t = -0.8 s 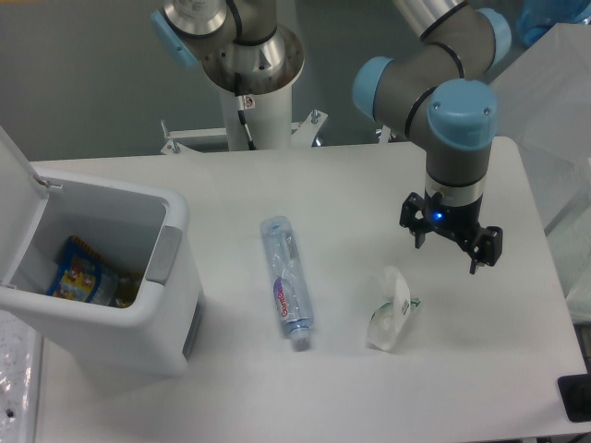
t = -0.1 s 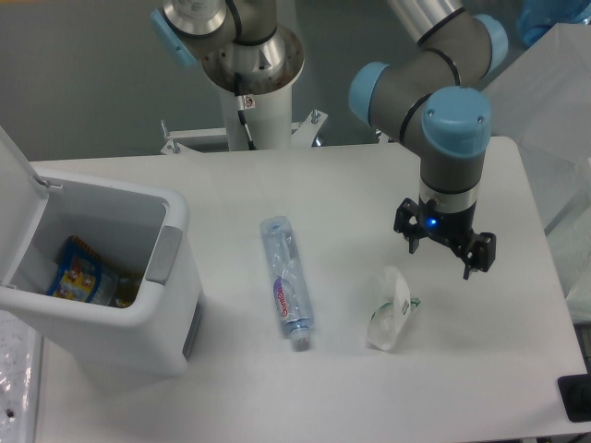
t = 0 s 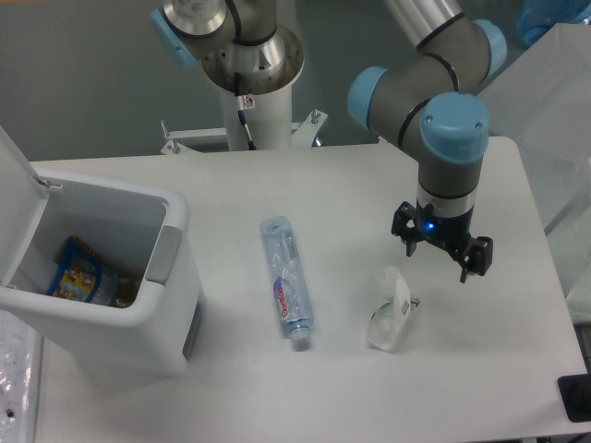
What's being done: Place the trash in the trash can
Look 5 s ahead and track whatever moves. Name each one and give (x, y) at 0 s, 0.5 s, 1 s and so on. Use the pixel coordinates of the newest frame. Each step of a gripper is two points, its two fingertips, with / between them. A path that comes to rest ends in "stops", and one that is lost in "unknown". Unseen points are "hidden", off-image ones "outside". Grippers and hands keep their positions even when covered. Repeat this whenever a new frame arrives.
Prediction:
crumpled white plastic wrapper: (392, 310) (392, 310) (392, 310) (389, 312) (378, 321) (361, 337) (307, 322) (225, 285) (150, 253) (131, 269) (112, 286)
gripper: (462, 278)/(412, 254) (457, 284)/(407, 262) (429, 298)/(381, 276) (415, 311)/(372, 294) (394, 307)/(394, 307) (383, 328)/(383, 328) (355, 347)/(355, 347) (275, 318)/(275, 318) (178, 248)/(178, 248) (125, 243)/(104, 232) (161, 249)/(90, 211)

